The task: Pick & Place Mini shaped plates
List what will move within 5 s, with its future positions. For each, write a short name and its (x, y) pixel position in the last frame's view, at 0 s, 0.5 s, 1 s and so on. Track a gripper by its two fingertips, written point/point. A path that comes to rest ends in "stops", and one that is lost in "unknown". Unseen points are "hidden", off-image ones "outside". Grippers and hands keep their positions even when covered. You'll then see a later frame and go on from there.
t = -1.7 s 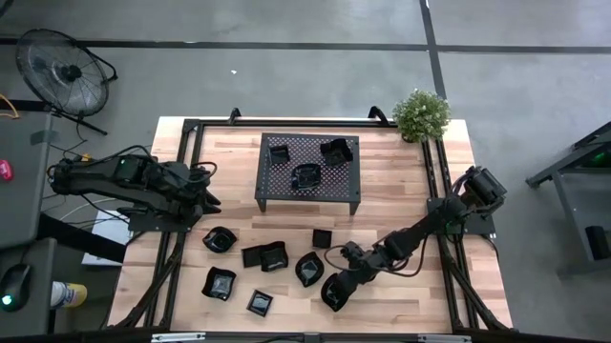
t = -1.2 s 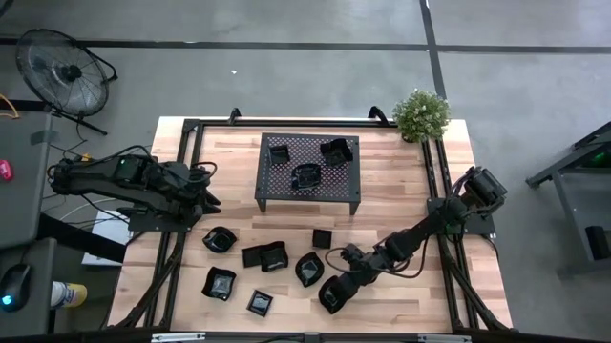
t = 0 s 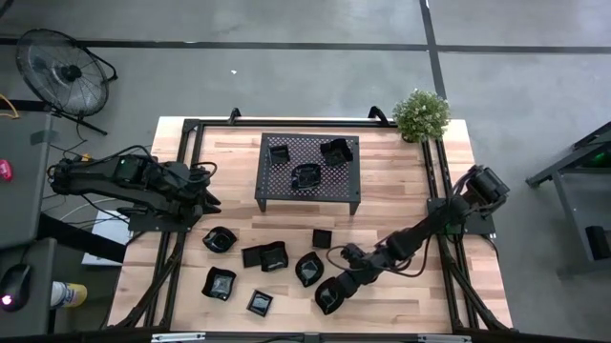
black wavy mini plate: (329, 295) (329, 295) (329, 295) (329, 296) (327, 296) (324, 272) (316, 229) (312, 197) (310, 180) (303, 175) (303, 175)
robot's right gripper: (340, 286)/(341, 286) (338, 287)/(342, 283) (332, 290)/(336, 286) (333, 289)/(335, 288) (333, 289)/(333, 289) (333, 269)/(333, 269) (326, 221)/(326, 221) (322, 195)/(322, 195) (328, 173)/(328, 173) (315, 172)/(315, 172) (320, 169)/(320, 169)

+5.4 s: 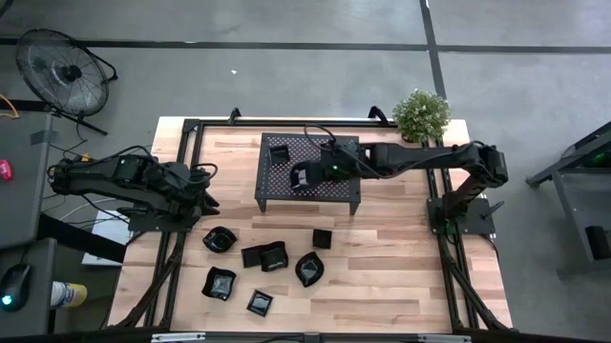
robot's right gripper: (318, 172)/(318, 172) (317, 169)/(317, 169) (316, 168)/(317, 168) (315, 168)/(318, 167) (314, 167)/(317, 166) (316, 160)/(321, 159) (318, 172)/(323, 170) (321, 199)/(326, 197) (336, 216)/(341, 213) (346, 230)/(351, 227) (341, 244)/(346, 244)

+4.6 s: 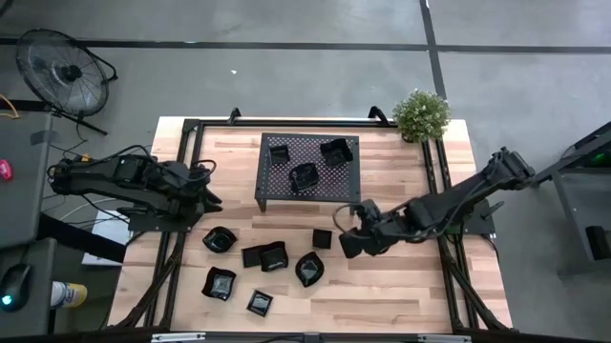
black square mini plate: (322, 239) (322, 239) (322, 239) (322, 239) (322, 239) (322, 239) (322, 239) (318, 241) (315, 243) (311, 245) (313, 230)
robot's left gripper: (222, 202)/(223, 209) (223, 201)/(224, 207) (222, 203)/(223, 210) (223, 203)/(223, 210) (223, 203)/(222, 210) (223, 203)/(223, 210) (223, 202)/(223, 210) (223, 202)/(223, 210) (223, 202)/(223, 210) (224, 203)/(224, 210) (237, 202)/(236, 209)
robot's right gripper: (345, 237)/(350, 235) (338, 243)/(343, 243) (331, 240)/(336, 240) (328, 241)/(333, 241) (328, 240)/(333, 240) (328, 238)/(333, 237) (325, 239)/(329, 239) (326, 239)/(327, 239) (321, 242)/(321, 242) (316, 242)/(316, 242) (316, 228)/(316, 228)

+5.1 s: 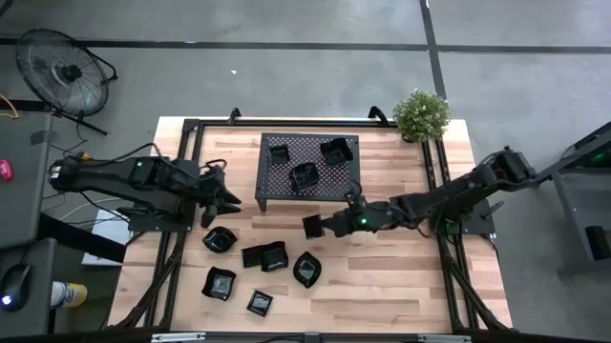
black square mini plate: (313, 227) (315, 213) (315, 195) (316, 181) (309, 174) (304, 166) (302, 158) stops
robot's left gripper: (242, 203)/(241, 210) (260, 204)/(260, 211) (273, 195)/(275, 201) (284, 182)/(285, 189) (284, 177)/(286, 185) (279, 160)/(283, 167) (285, 159)/(290, 166) (286, 151)/(291, 158) (292, 154)/(297, 161) (290, 150)/(295, 156) (293, 153)/(294, 155)
robot's right gripper: (317, 223)/(317, 223) (318, 209)/(318, 209) (319, 188)/(319, 188) (323, 173)/(323, 172) (310, 167)/(310, 167) (311, 154)/(311, 154) (308, 151)/(308, 151) stops

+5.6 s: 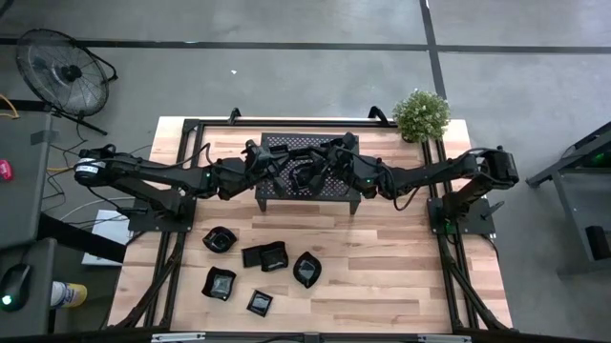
black square mini plate: (300, 154) (300, 154) (289, 150) (276, 146) (271, 147) (266, 146) (269, 148) (276, 151) stops
robot's left gripper: (293, 154)/(293, 154) (293, 153)/(293, 153) (281, 148)/(281, 148) (265, 144)/(265, 144) (263, 144)/(263, 144) (258, 147)/(258, 147) (263, 151)/(263, 151) (270, 153)/(270, 153) stops
robot's right gripper: (305, 149)/(307, 146) (305, 149)/(312, 141) (316, 149)/(323, 140) (328, 149)/(334, 141) (329, 162)/(334, 154) (331, 172)/(336, 164) stops

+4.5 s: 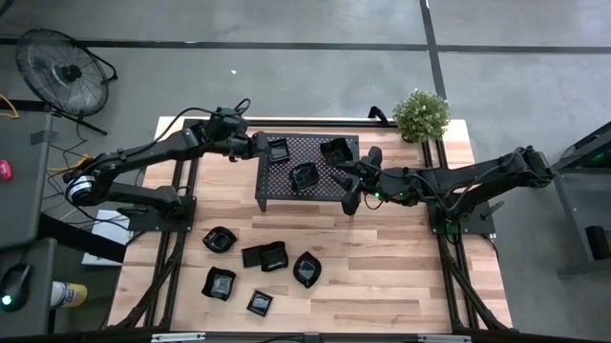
robot's left gripper: (271, 151)/(271, 151) (270, 153)/(270, 153) (270, 154)/(270, 154) (270, 153)/(273, 152) (268, 148)/(270, 148) (261, 143)/(263, 143) (266, 166)/(267, 167) (267, 189)/(268, 191) (264, 205)/(265, 207) (262, 212)/(263, 216) (258, 225)/(258, 229)
robot's right gripper: (330, 175)/(335, 166) (330, 175)/(335, 166) (330, 175)/(335, 166) (330, 175)/(335, 167) (330, 175)/(335, 167) (330, 175)/(335, 167) (331, 175)/(336, 167) (348, 181)/(352, 173) (355, 209)/(357, 201) (350, 243)/(352, 235) (334, 267)/(337, 262)

